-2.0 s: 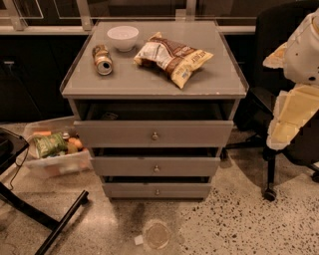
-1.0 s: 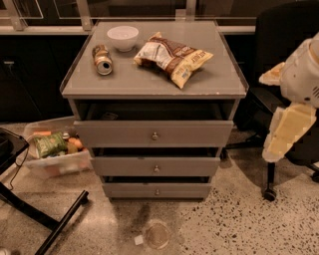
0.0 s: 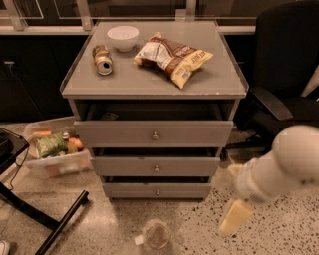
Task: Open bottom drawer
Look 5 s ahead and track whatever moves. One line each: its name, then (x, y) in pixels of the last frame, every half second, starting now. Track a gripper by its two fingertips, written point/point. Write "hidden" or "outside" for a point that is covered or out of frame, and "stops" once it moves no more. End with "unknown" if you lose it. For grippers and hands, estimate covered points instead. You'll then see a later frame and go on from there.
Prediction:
robot gripper with yellow fingers: (229, 168)/(223, 233) (230, 174)/(223, 236) (222, 183)/(214, 241) (209, 191)/(199, 246) (196, 199)/(180, 249) (187, 205)/(167, 250) (187, 205)/(165, 249) (188, 202)/(165, 232) (179, 201)/(167, 212) (174, 197)/(168, 202) (170, 191)/(166, 193)

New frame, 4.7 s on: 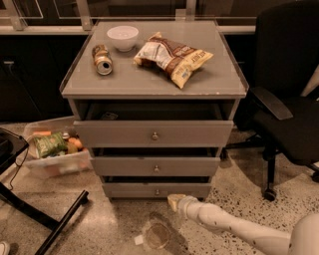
grey drawer with metal knob: (157, 180) (157, 180) (157, 180) (157, 180) (157, 180) (157, 180) (157, 180) (157, 181) (157, 182) (157, 184) (157, 187)
robot gripper with yellow fingers: (172, 196)/(168, 198) (169, 188)/(165, 190) (165, 180)/(162, 183) (163, 178)/(160, 180) (160, 177)/(156, 179) (158, 177)/(154, 180) (157, 177)/(153, 180) (157, 178)/(153, 180) (157, 179)/(153, 182) (157, 181)/(153, 184) (158, 184)/(154, 188)

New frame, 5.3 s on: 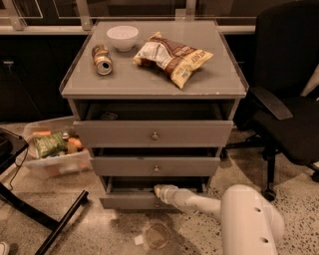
robot gripper with yellow fingers: (158, 185)/(155, 190) (158, 187)/(155, 192) (159, 194)/(156, 199) (160, 195)/(157, 200) (161, 195)/(158, 200) (161, 195)/(159, 200) (161, 193)/(161, 199) (159, 195)/(159, 201) (154, 193)/(156, 200) stops

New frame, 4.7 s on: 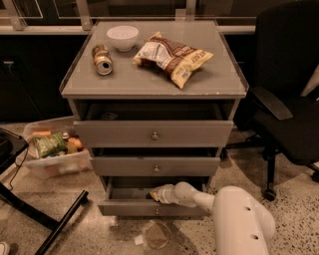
grey drawer with metal knob: (157, 193) (157, 194) (157, 195) (157, 196) (157, 197) (157, 202) (157, 206) (157, 210) (157, 215) (157, 219) (157, 219)
robot gripper with yellow fingers: (151, 192)/(154, 200) (155, 193)/(157, 201) (159, 193)/(159, 201) (162, 192)/(160, 202) (166, 191)/(160, 203) (168, 191)/(159, 212) (169, 193)/(158, 220) (169, 197)/(158, 225) (169, 202)/(159, 234) (169, 205)/(160, 240) (167, 202)/(158, 239)

